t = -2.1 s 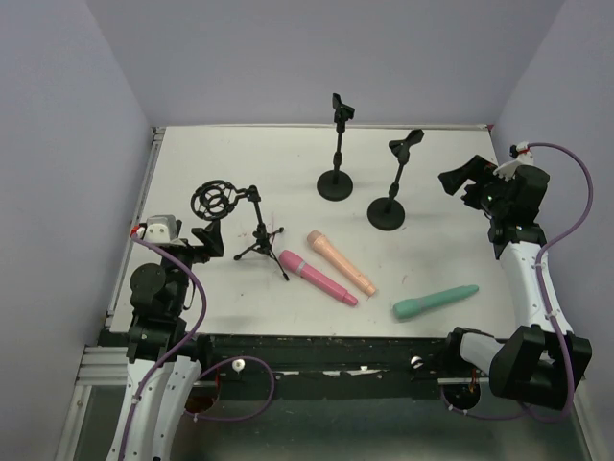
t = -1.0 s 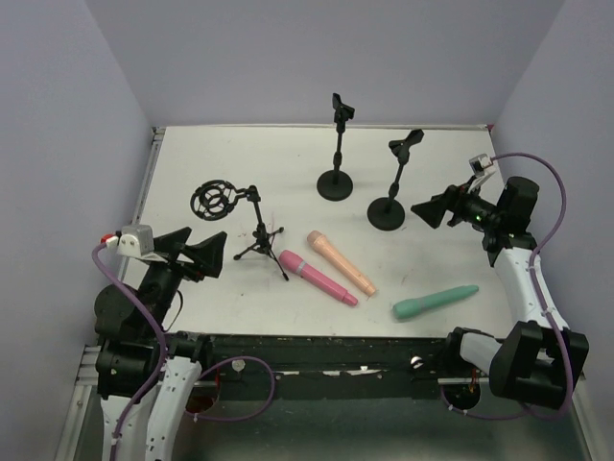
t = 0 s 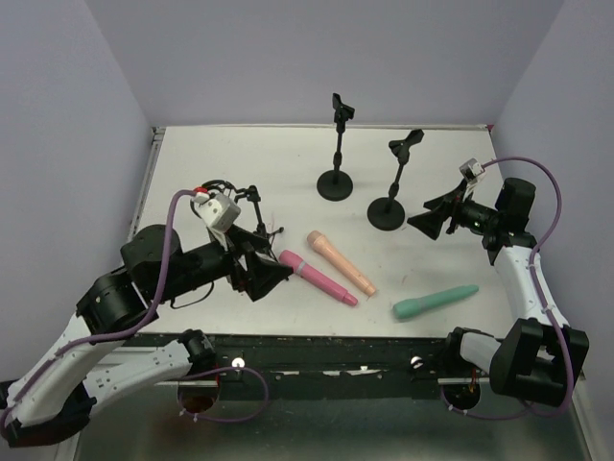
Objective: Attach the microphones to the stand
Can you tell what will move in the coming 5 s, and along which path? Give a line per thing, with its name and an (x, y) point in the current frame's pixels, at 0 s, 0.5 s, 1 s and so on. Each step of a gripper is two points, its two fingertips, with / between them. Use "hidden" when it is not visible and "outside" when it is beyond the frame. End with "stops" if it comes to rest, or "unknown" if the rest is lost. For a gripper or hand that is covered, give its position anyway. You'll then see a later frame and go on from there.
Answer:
black tripod stand with ring mount: (241, 222) (241, 222) (240, 221) (239, 220) (239, 218) (239, 218) (240, 219) (241, 221) (241, 221) (239, 217) (233, 205)
robot's left gripper: (270, 241)/(293, 267) (265, 229)/(299, 241) (254, 224)/(289, 229) (255, 210)/(284, 213) (254, 211)/(282, 214) (252, 211)/(281, 213) (250, 212)/(281, 214) (245, 223)/(276, 226) (252, 216)/(277, 218) (259, 211)/(263, 211) (249, 198)/(251, 198)

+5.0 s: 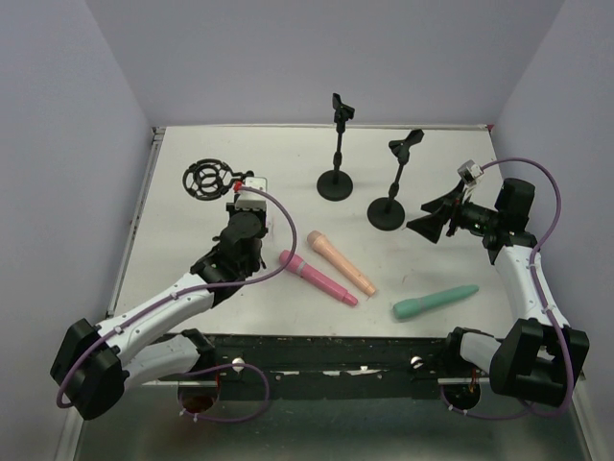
black tripod stand with ring mount: (233, 205) (259, 175) (325, 181) (338, 177) (336, 178) (334, 180) (333, 182) stops
robot's left gripper: (249, 198)/(251, 198) (281, 159)/(284, 160) (343, 177)/(345, 178) (356, 171)/(358, 171) (352, 172)/(354, 173) (349, 176)/(352, 177) (333, 173)/(361, 181) (328, 186)/(358, 200) (297, 206)/(325, 223) (249, 213)/(279, 229) (242, 217)/(273, 232)
robot's right gripper: (408, 222)/(422, 206) (408, 223)/(422, 207) (408, 223)/(421, 207) (408, 222)/(421, 206) (408, 222)/(421, 206) (408, 222)/(421, 206) (408, 222)/(421, 206) (408, 223)/(421, 206) (408, 231)/(420, 211) (422, 281)/(424, 248) (431, 314)/(426, 284)

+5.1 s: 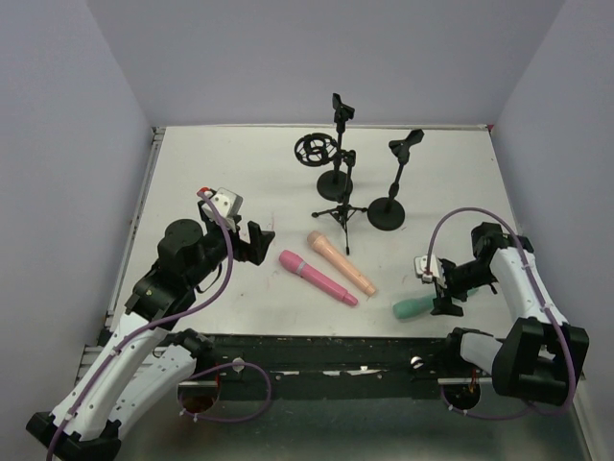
green microphone: (435, 302) (433, 299) (425, 279) (411, 238) (409, 225) (409, 229) (410, 229) (391, 228) (329, 191) (287, 126) (305, 95)
robot's left gripper: (242, 217)/(273, 232) (242, 217)/(274, 232) (258, 229)/(284, 243) (319, 235)/(332, 249) (375, 217)/(396, 227) (389, 217)/(412, 222) (404, 214)/(417, 216) (397, 214)/(410, 217) (312, 190)/(325, 200) (280, 97)/(297, 105) (299, 80)/(314, 88)
robot's right gripper: (432, 313)/(427, 283) (436, 311)/(431, 290) (426, 292)/(425, 280) (406, 237)/(407, 227) (405, 234)/(404, 227) (405, 235)/(404, 229) (404, 237)/(403, 230) (404, 245)/(402, 226) (403, 254)/(404, 230) stops

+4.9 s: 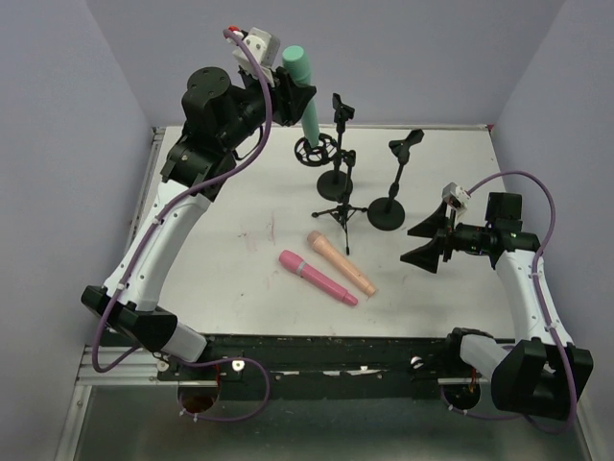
green microphone: (304, 94) (308, 102) (310, 111) (309, 122) (314, 151) (315, 157) stops
robot's left gripper: (298, 79)/(313, 86) (302, 86)/(317, 93) (302, 96)/(316, 103) (307, 117)/(320, 123) (299, 133)/(326, 144) (269, 145)/(300, 158) (261, 219)/(286, 230) (299, 216)/(325, 233) (306, 203)/(336, 213) (332, 189)/(357, 197) (341, 174)/(355, 178)
robot's right gripper: (401, 255)/(408, 232) (402, 256)/(408, 232) (402, 256)/(408, 232) (402, 256)/(408, 231) (402, 256)/(408, 231) (401, 257)/(408, 232) (402, 252)/(403, 228) (402, 256)/(410, 233) (404, 237)/(420, 218) stops

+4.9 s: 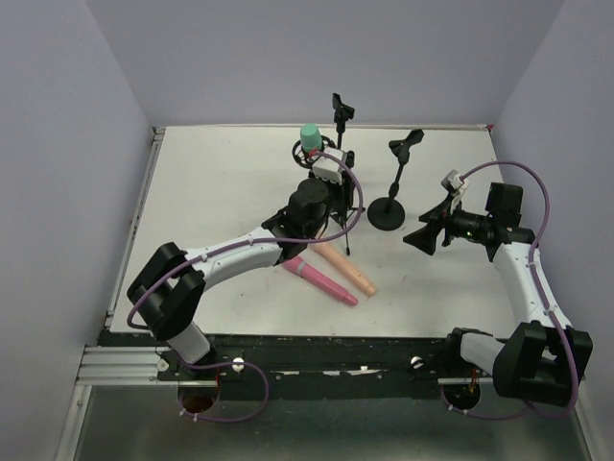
black tripod stand with ring mount: (332, 186) (332, 185) (321, 168) (257, 131) (202, 144) (194, 140) stops
green microphone: (315, 157) (314, 154) (305, 135) (223, 101) (174, 120) (167, 118) stops
robot's left gripper: (340, 176)/(355, 180) (352, 170)/(352, 170) (348, 154)/(348, 154) (260, 111)/(260, 111) (207, 121)/(207, 121) (198, 117)/(203, 116) (187, 116)/(210, 115) (185, 155)/(216, 149) (217, 195)/(245, 199) (232, 213)/(260, 221) (233, 213)/(260, 221)
robot's right gripper: (404, 237)/(420, 218) (404, 237)/(419, 218) (404, 237)/(419, 218) (404, 238)/(419, 218) (402, 241)/(416, 222) (402, 242)/(415, 224) (402, 243)/(415, 224) (402, 243)/(415, 223) (406, 211)/(417, 189) (401, 190)/(412, 171) (388, 184)/(395, 168)

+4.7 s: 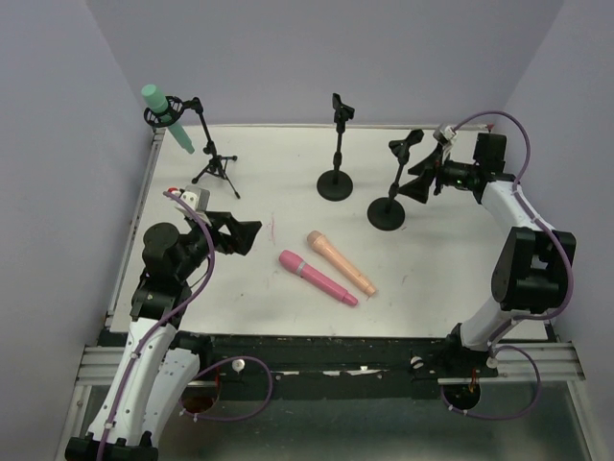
black round-base microphone stand: (393, 187) (392, 188) (390, 191) (368, 209) (360, 218) stops
pink microphone: (318, 278) (318, 278) (318, 278) (318, 278) (316, 280) (315, 282) (315, 282) (314, 283) (313, 285) (299, 280) (276, 260)
robot's left gripper: (232, 213)/(260, 221) (233, 213)/(260, 221) (233, 213)/(260, 221) (234, 214)/(261, 222) (237, 214)/(264, 223) (250, 228)/(271, 226) (271, 277)/(292, 260) (288, 279)/(309, 262) (297, 290)/(313, 277) (299, 288)/(308, 281) (275, 258)/(286, 256)
robot's right gripper: (397, 189)/(407, 172) (387, 182)/(392, 170) (387, 185)/(389, 179) (371, 198)/(372, 195) (358, 209)/(359, 205) (362, 223)/(371, 195) (386, 224)/(399, 195) (386, 228)/(399, 200) (387, 232)/(398, 203) (387, 232)/(398, 204) (401, 223)/(415, 197)

